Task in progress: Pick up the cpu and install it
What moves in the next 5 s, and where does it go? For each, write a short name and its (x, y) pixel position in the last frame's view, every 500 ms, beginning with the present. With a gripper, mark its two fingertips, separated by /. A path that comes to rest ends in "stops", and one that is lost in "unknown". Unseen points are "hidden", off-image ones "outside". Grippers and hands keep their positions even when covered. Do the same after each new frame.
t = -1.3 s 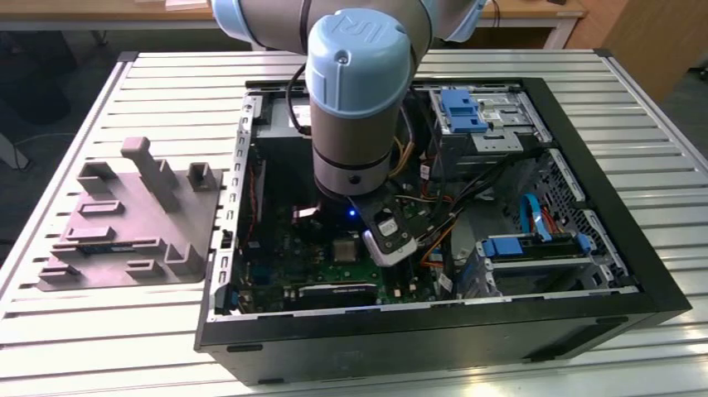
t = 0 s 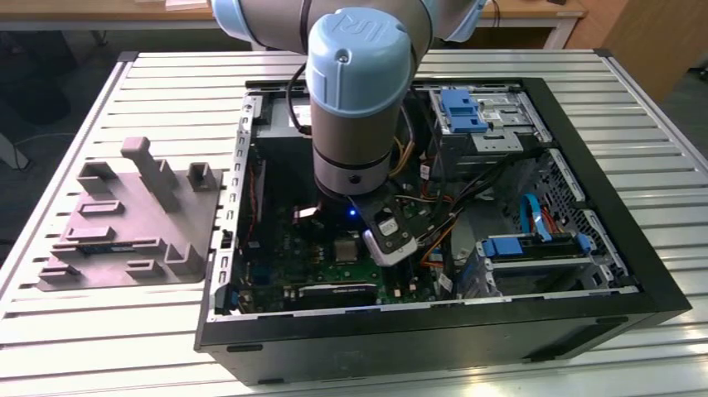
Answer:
gripper: (363, 253)/(337, 255) (363, 253)/(337, 255) (366, 253)/(335, 254) (366, 251)/(335, 253) (363, 246)/(338, 247) (356, 244)/(344, 245) (350, 245)/(350, 245) stops

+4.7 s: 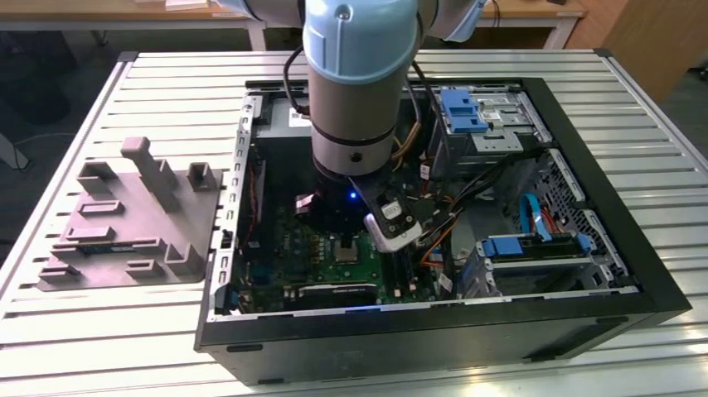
gripper: (350, 244)/(350, 244) (350, 236)/(350, 236) (350, 233)/(350, 233) (350, 233)/(349, 233) (350, 234)/(349, 234) (349, 234)/(349, 234) (353, 233)/(353, 233) (362, 226)/(362, 226) (367, 215)/(366, 215) (368, 208)/(368, 208) (368, 209)/(368, 209)

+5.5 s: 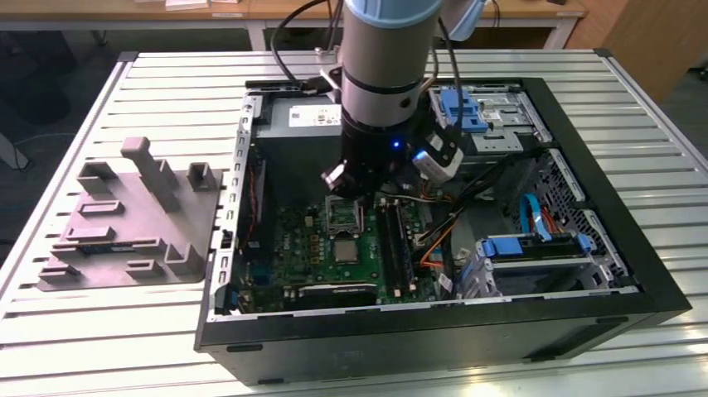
gripper: (369, 206)/(368, 206) (369, 200)/(369, 200) (372, 200)/(371, 201) stops

